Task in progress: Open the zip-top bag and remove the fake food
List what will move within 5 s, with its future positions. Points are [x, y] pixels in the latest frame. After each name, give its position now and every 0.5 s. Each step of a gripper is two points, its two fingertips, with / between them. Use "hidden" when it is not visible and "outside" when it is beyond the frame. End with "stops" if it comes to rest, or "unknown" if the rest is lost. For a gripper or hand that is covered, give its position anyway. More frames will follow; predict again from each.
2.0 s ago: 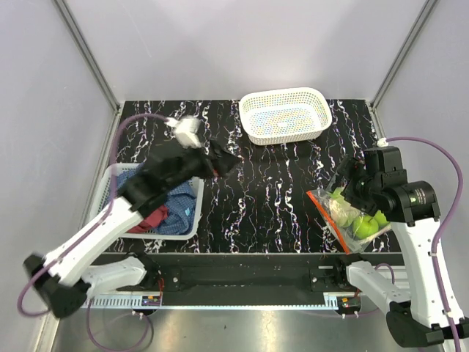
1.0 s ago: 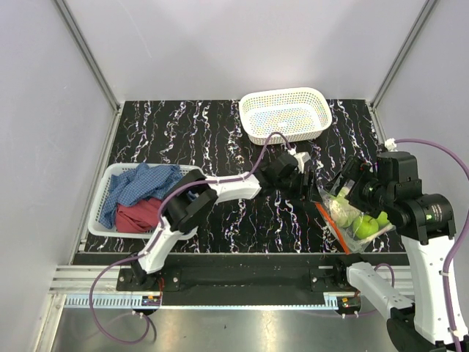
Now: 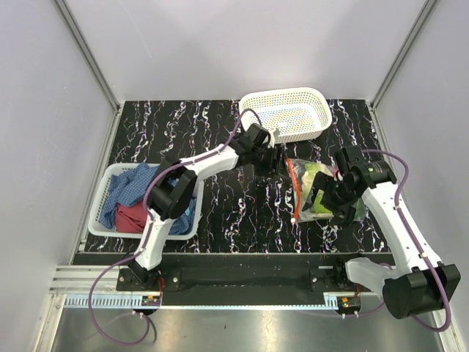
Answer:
robot's left gripper: [275, 177]/[288, 177] [273, 209]/[283, 209] [271, 215]/[280, 214] [274, 216]/[283, 215] [278, 223]/[291, 219] [291, 219]/[300, 213] [294, 224]/[299, 216] [294, 227]/[299, 218] [297, 225]/[298, 223] stops
robot's right gripper: [304, 210]/[329, 223] [298, 217]/[312, 236] [300, 213]/[307, 230] [301, 214]/[305, 227] [302, 218]/[302, 218] [301, 217]/[301, 217] [302, 216]/[302, 216] [302, 216]/[302, 216] [302, 217]/[302, 217] [301, 223]/[301, 229] [299, 222]/[300, 228]

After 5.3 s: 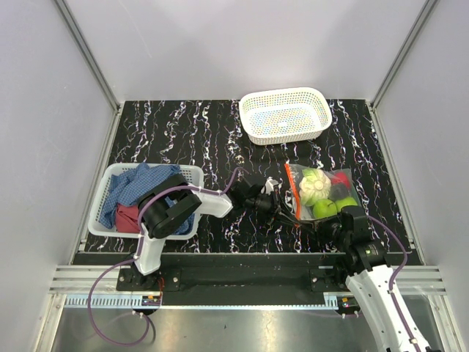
clear zip-top bag with orange zipper: [322, 193] [322, 196] [320, 200] [317, 203] [311, 204] [308, 208] stops
green onion: [330, 219] [331, 221] [331, 224] [329, 225] [324, 226] [320, 230] [320, 230] [320, 230] [321, 230] stops
green apple: [325, 210] [326, 212] [325, 215] [322, 216] [315, 216] [309, 219] [309, 219] [309, 219] [310, 221] stops
green apple: [347, 206] [347, 209] [346, 212] [343, 214] [336, 213] [330, 213] stops
cauliflower: [315, 187] [314, 190] [312, 193] [310, 194] [304, 194] [297, 195] [297, 195] [297, 195] [297, 199] [298, 203] [300, 204]
red fake fruit: [340, 180] [340, 183] [338, 187] [335, 188] [328, 187] hidden hidden hidden hidden hidden hidden
dark purple fake fruit: [339, 192] [338, 195] [337, 199] [334, 200] [331, 198] hidden hidden hidden hidden hidden [322, 201]
robot's left gripper: [298, 224]/[298, 224] [301, 222]/[301, 222] [299, 206]/[299, 206] [279, 176]/[279, 176] [275, 172]/[275, 172] [278, 176]/[278, 176] [278, 176]/[278, 176] [275, 178]/[279, 176] [270, 194]/[272, 194] [283, 216]/[283, 216] [294, 224]/[295, 224]
robot's right gripper: [300, 223]/[300, 223] [303, 226]/[303, 226] [304, 230]/[304, 230] [304, 230]/[304, 230] [304, 214]/[313, 229] [286, 199]/[309, 205] [281, 209]/[300, 210] [289, 208]/[289, 208] [290, 205]/[290, 205] stops

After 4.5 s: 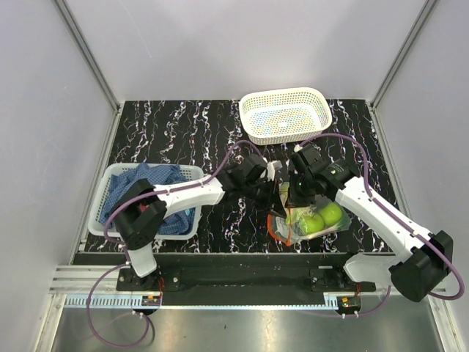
clear zip-top bag with orange zipper: [308, 210] [308, 210] [309, 210] [311, 210] [310, 212] [307, 217] [298, 209] [287, 198] [285, 196] [291, 198] [296, 206]
green onion: [322, 232] [323, 232] [323, 232] [325, 231] [322, 235] [308, 242] [282, 225] [268, 199] [268, 199] [279, 201] [289, 203]
green apple: [311, 223] [311, 223] [311, 222] [313, 222] [310, 225] [297, 228] [283, 210] [278, 189] [277, 189] [279, 191] [282, 205]
green apple: [331, 214] [330, 214] [330, 214] [332, 213] [330, 217] [320, 231] [292, 228] [272, 208] [270, 207] [277, 209] [286, 224]
red fake fruit: hidden hidden [323, 189] [324, 189] [325, 192] [328, 207] [318, 222] [299, 221] [293, 219] [306, 219] [317, 222]
dark purple fake fruit: hidden [322, 201] [322, 201] [323, 201] [323, 204] [319, 214] [305, 219] [288, 218] [285, 217] [294, 218] [303, 220]
robot's left gripper: [287, 217]/[287, 217] [294, 225]/[295, 225] [295, 235]/[298, 235] [301, 237]/[303, 236] [301, 238]/[301, 238] [278, 222]/[278, 222] [281, 195]/[281, 195] [294, 179]/[294, 179] [296, 174]/[296, 174] [280, 185]/[280, 185] [300, 171]/[300, 171]
robot's right gripper: [288, 206]/[288, 206] [288, 204]/[288, 204] [288, 201]/[288, 201] [290, 202]/[290, 202] [290, 202]/[290, 202] [300, 206]/[300, 206] [302, 208]/[302, 208] [293, 190]/[293, 190] [295, 192]/[295, 192] [298, 188]/[298, 188] [301, 192]/[301, 192]

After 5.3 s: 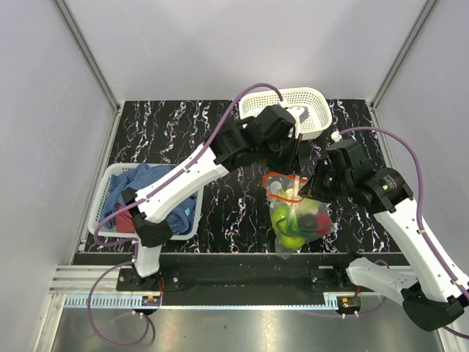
clear zip-top bag with orange zipper: [297, 213] [286, 201] [283, 212] [292, 214] [297, 215] [299, 214] [301, 214] [296, 215] [278, 220] stops
green onion: [294, 205] [282, 176] [262, 139] [275, 104] [292, 88] [272, 118] [264, 114] stops
green apple: [284, 217] [275, 207] [280, 225] [286, 225] [293, 227] [296, 224] [292, 223] [289, 224] [280, 229] stops
green apple: [292, 237] [279, 221] [288, 236] [292, 240] [297, 242] [303, 239] [303, 241] [301, 241] [293, 239] stops
cauliflower: [303, 203] [288, 190] [280, 204] [289, 206] [295, 207] [298, 205] [302, 208] [295, 208] [272, 212] stops
red fake fruit: [321, 224] [306, 211] [304, 209] [316, 214] [322, 215] [324, 211] [327, 213] [320, 212] [295, 206] stops
dark purple fake fruit: [307, 223] [295, 211] [299, 219] [308, 225] [314, 227] [317, 223] [317, 227] [317, 227] hidden hidden hidden
robot's left gripper: [299, 170]/[299, 170] [291, 138]/[291, 138] [273, 79]/[273, 79] [276, 41]/[276, 41] [287, 58]/[287, 58] [259, 107]/[259, 107] [249, 104]/[263, 95] [267, 129]/[282, 128] [282, 188]/[287, 189] [267, 188]/[273, 190] [262, 209]/[263, 210]
robot's right gripper: [301, 193]/[301, 193] [298, 193]/[298, 193] [299, 199]/[299, 199] [310, 200]/[310, 200] [314, 200]/[314, 200] [313, 197]/[313, 197] [304, 192]/[304, 192] [303, 197]/[303, 197] [285, 195]/[285, 195] stops

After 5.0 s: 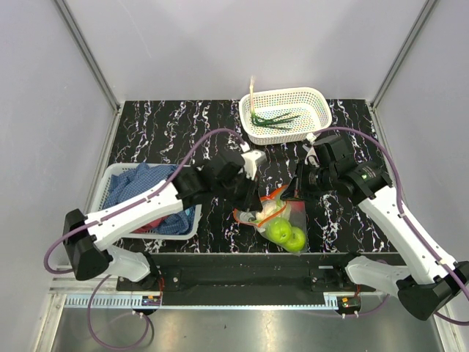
clear zip-top bag with orange zipper: [277, 220] [278, 220] [282, 221] [287, 224] [291, 226] [287, 228] [290, 230] [295, 232] stops
green apple: [279, 230] [281, 231] [284, 232] [284, 234] [284, 234] [274, 223] [278, 225] [283, 228] [285, 228] [282, 227] [279, 222]
green apple: [293, 239] [294, 239] [298, 239] [302, 238] [304, 237] [300, 247] [299, 250] [302, 252] stops
cauliflower: [270, 213] [273, 214] [276, 216] [282, 222] [286, 223] [282, 227] [285, 228] [290, 229] stops
red fake fruit: [295, 207] [295, 207] [295, 205] [296, 201] [299, 202] [300, 206] [304, 210] [310, 214] stops
robot's left gripper: [261, 208]/[262, 209] [271, 218]/[273, 219] [270, 221]/[285, 230] [279, 227]/[296, 237] [282, 230]/[295, 238] [274, 215]/[289, 223] [280, 222]/[295, 229] [279, 227]/[295, 235] [278, 231]/[297, 241] [278, 230]/[296, 240] [283, 232]/[294, 238]
robot's right gripper: [283, 197]/[283, 197] [282, 196]/[282, 196] [286, 198]/[286, 198] [296, 210]/[296, 210] [302, 214]/[302, 214] [307, 214]/[307, 214] [307, 217]/[307, 217] [308, 220]/[308, 220] stops

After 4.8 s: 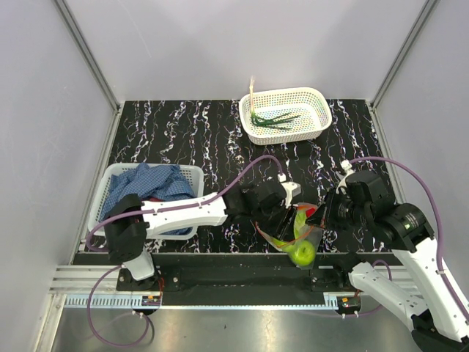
clear zip-top bag with orange zipper: [295, 232] [295, 232] [295, 231] [296, 231] [297, 232] [300, 231] [300, 230] [300, 231] [302, 233] [304, 236] [306, 238]
green apple: [281, 225] [277, 218] [279, 177] [265, 129] [258, 126] [256, 129] [262, 130] [257, 130] stops
red fake fruit: [310, 214] [311, 213] [314, 215] [317, 216] [321, 218] [324, 223] [325, 224] [324, 226] hidden hidden hidden
robot's left gripper: [282, 235]/[292, 240] [279, 224]/[291, 231] [274, 192]/[287, 199] [249, 124]/[265, 128] [248, 116]/[262, 119] [250, 125]/[262, 127] [249, 128]/[268, 130] [266, 137]/[284, 139] [297, 219]/[306, 224] [288, 218]/[299, 226] [289, 216]/[306, 230]
robot's right gripper: [308, 221]/[308, 221] [310, 221]/[310, 221] [317, 220]/[317, 220] [317, 217]/[317, 217] [316, 214]/[316, 214] [312, 210]/[312, 210] [310, 208]/[310, 208] [311, 212]/[311, 212] [309, 214]/[309, 214] [312, 222]/[312, 222] [312, 225]/[312, 225]

